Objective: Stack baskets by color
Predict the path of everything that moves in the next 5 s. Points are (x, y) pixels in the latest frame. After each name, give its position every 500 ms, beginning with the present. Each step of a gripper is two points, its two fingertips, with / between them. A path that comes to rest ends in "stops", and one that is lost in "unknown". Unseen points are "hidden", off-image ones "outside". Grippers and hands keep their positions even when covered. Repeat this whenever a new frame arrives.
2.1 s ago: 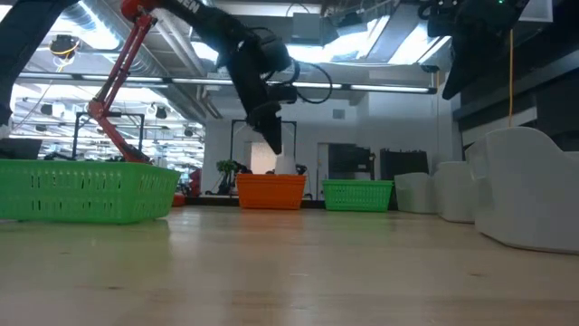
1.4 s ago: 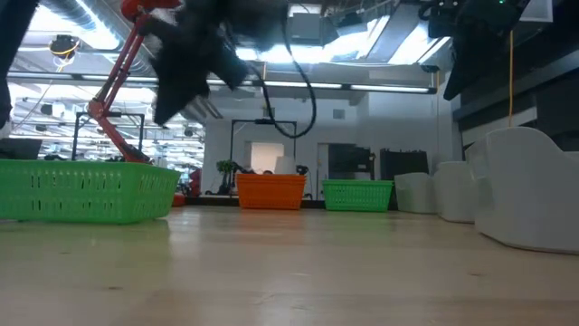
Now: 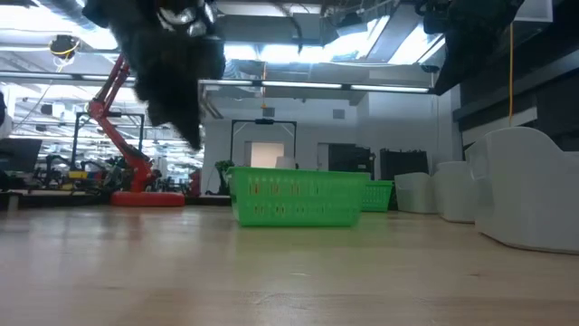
green plastic basket: (298, 197) (346, 198) (363, 199) (363, 199) (363, 199) (363, 199) (363, 199) (363, 199) (363, 199) (363, 199) (358, 186)
robot's left gripper: (200, 146)/(200, 146) (279, 178)/(279, 178) (244, 177)/(244, 177) (154, 105)/(154, 105) (129, 112)/(129, 112) (149, 112)/(149, 112) (134, 110)/(134, 110) (141, 90)/(141, 90) stops
robot's right gripper: (434, 93)/(434, 95) (431, 93)/(432, 94) (413, 86)/(413, 88) (386, 110)/(387, 111) (381, 119)/(381, 120) (375, 115)/(375, 116) (375, 114)/(375, 116) (371, 112)/(371, 113) (340, 116)/(342, 123) (337, 177)/(336, 177) (336, 193)/(336, 193)

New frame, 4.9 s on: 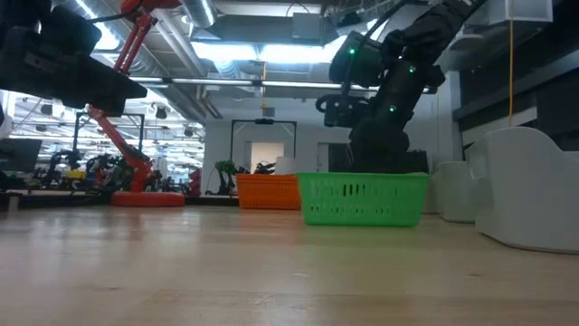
green plastic basket: (363, 199) (337, 133) (344, 148) (351, 163) (357, 175) (358, 175) (360, 175) (361, 178) (361, 182) (361, 187) (360, 190)
robot's right gripper: (339, 198)/(338, 196) (326, 119)/(326, 119) (327, 96)/(327, 96) (348, 142)/(348, 142) (349, 166)/(349, 166) (348, 165)/(348, 165) (352, 168)/(352, 168) (350, 161)/(349, 161) (349, 137)/(349, 138) (351, 149)/(352, 143) (353, 162)/(355, 156)

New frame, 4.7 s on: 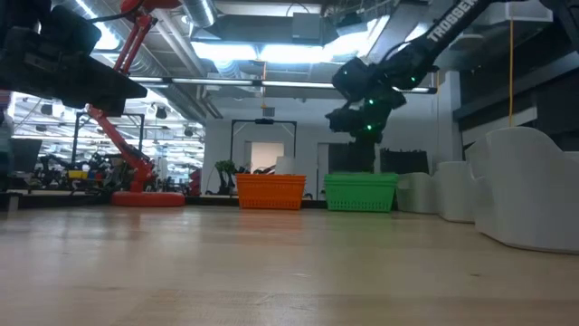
white plastic bin: (489, 193) (489, 193) (489, 193) (489, 193) (489, 193) (489, 193) (489, 193) (489, 193) (487, 193) (485, 193) (465, 192)
robot's right gripper: (353, 159)/(355, 152) (346, 157)/(347, 151) (372, 172)/(370, 171) (370, 182)/(370, 179) (349, 175)/(349, 173) (366, 145)/(366, 145) (468, 100)/(469, 103) (574, 123)/(565, 125) (573, 174)/(563, 173) (475, 143)/(468, 144) (510, 176)/(502, 173)

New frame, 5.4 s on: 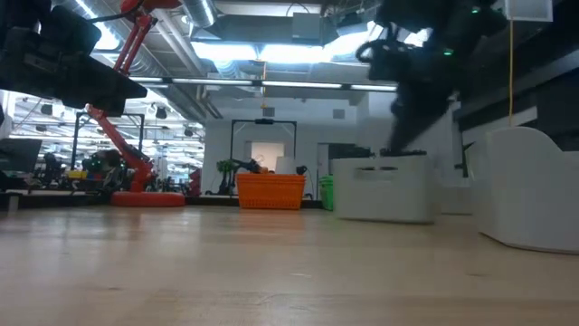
white plastic bin: (385, 189) (364, 189) (351, 189) (345, 189) (345, 189) (347, 189) (354, 188) (361, 187) (383, 134) (429, 98) (440, 125)
white plastic bin: (547, 190) (547, 190) (547, 190) (547, 190) (547, 190) (552, 190) (564, 190) (575, 190) stops
robot's right gripper: (388, 158)/(386, 159) (357, 137)/(356, 135) (347, 165)/(347, 166) (320, 125)/(317, 126) (375, 174)/(368, 173) (383, 193)/(375, 191) (386, 215)/(382, 214) (379, 210)/(379, 210) (401, 137)/(401, 137) (440, 108)/(440, 108) (450, 138)/(450, 138)

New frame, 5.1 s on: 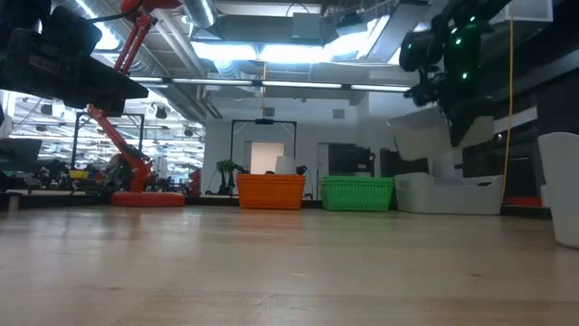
white plastic bin: (441, 133) (448, 151) (446, 162) (441, 167) (436, 167) (436, 174) (435, 182) (438, 185) stops
white plastic bin: (449, 194) (449, 194) (447, 194) (442, 193) (437, 193) stops
robot's right gripper: (452, 144)/(452, 144) (461, 157)/(461, 157) (451, 163)/(451, 163) (455, 182)/(455, 182) (441, 173)/(441, 173) (442, 183)/(442, 183) (440, 179)/(438, 178) (451, 175)/(450, 174) (443, 171)/(441, 172) (443, 184)/(443, 182) (436, 168)/(437, 168)

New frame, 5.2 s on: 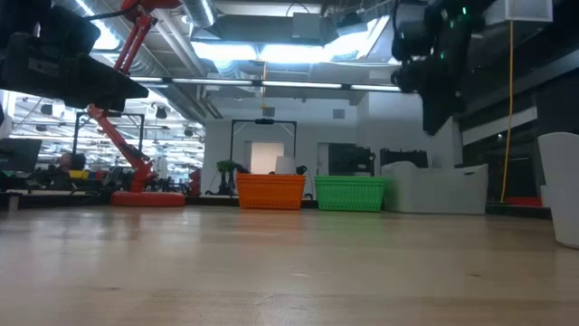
white plastic bin: (575, 190) (575, 190) (574, 188) (521, 191) (487, 192) (486, 192) (472, 174) (437, 129) (403, 83) (406, 87) (423, 110)
robot's right gripper: (423, 134)/(427, 137) (556, 95)/(550, 105) outside (459, 193)/(456, 191) (398, 173)/(395, 174) (422, 162)/(418, 160) (436, 188)/(432, 185) (425, 177)/(424, 177) (381, 62)/(381, 62) (398, 80)/(398, 80) (413, 111)/(413, 111)

